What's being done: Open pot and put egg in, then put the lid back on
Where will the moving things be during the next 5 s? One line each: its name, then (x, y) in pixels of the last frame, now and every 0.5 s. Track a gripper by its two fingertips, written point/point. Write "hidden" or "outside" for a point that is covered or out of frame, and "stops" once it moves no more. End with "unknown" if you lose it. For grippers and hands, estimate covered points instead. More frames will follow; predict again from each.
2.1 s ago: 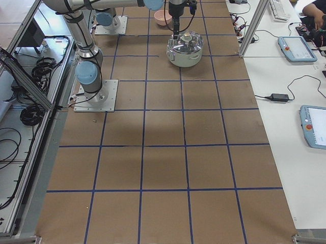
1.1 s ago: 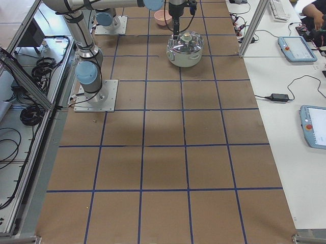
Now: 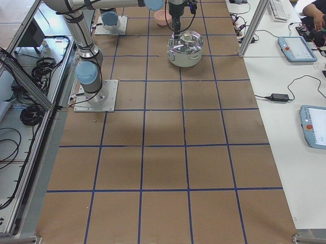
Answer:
robot's left gripper: outside/(169, 5) (164, 5)/(167, 11) (165, 6)/(168, 12) (162, 11)/(166, 17) (161, 13)/(164, 19) (162, 13)/(164, 19) (163, 13)/(164, 19) (163, 13)/(164, 19) (164, 15)/(164, 21) stops

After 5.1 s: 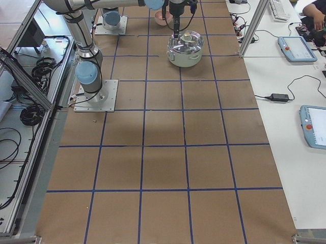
robot's left gripper: (164, 16)/(164, 22) (163, 17)/(163, 23) (162, 20)/(162, 23) (162, 20)/(162, 23) (164, 19)/(164, 21) (165, 14)/(166, 17) (168, 9)/(169, 12) (172, 7)/(173, 10) stops
robot's right gripper: (176, 27)/(176, 37) (176, 27)/(177, 37) (176, 27)/(177, 38) (176, 28)/(177, 39) (177, 29)/(178, 40) (177, 30)/(178, 40) (181, 28)/(182, 38) (191, 31)/(192, 41) (190, 32)/(191, 41) (188, 33)/(189, 41) (187, 35)/(187, 41)

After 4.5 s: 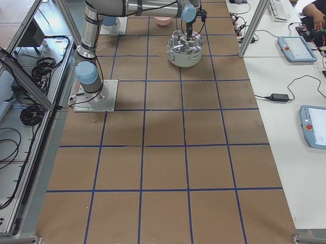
glass pot lid: (186, 41) (186, 40) (187, 39) (184, 33) (178, 34) (172, 35) (173, 35) (173, 34) (173, 34) (173, 34) (178, 29)
brown egg: hidden hidden hidden (171, 8) hidden hidden hidden hidden (185, 44) stops
robot's left gripper: (172, 8)/(173, 10) (171, 7)/(173, 10) (171, 5)/(173, 8) (172, 7)/(174, 10) (179, 15)/(182, 17) (183, 24)/(185, 26) (184, 30)/(187, 33) (186, 33)/(189, 35) (185, 19)/(189, 24) outside/(178, 5) outside
robot's right gripper: (188, 33)/(188, 41) (187, 35)/(187, 41) (187, 34)/(188, 39) (185, 26)/(186, 31) (176, 27)/(176, 33) (173, 28)/(173, 33) (176, 25)/(176, 31) (175, 25)/(175, 31) (174, 26)/(174, 31) (174, 26)/(174, 31) (178, 22)/(179, 27)

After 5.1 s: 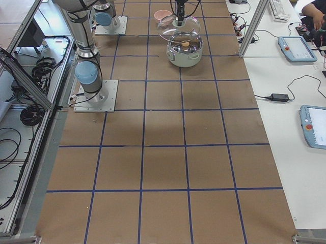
glass pot lid: (179, 28) (188, 32) (188, 36) (187, 38) stops
robot's right gripper: (179, 20)/(180, 26) (189, 25)/(190, 30) (188, 30)/(189, 34) (187, 32)/(188, 36) (186, 34)/(187, 38) (186, 35)/(188, 39) (186, 35)/(188, 39) (187, 36)/(188, 40) (187, 35)/(189, 40) (187, 24)/(188, 32) (177, 21)/(176, 31)

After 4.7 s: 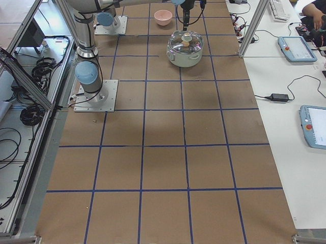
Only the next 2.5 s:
robot's right gripper: (184, 21)/(185, 30) (174, 23)/(173, 33) (173, 24)/(172, 34) (179, 22)/(178, 33) stops

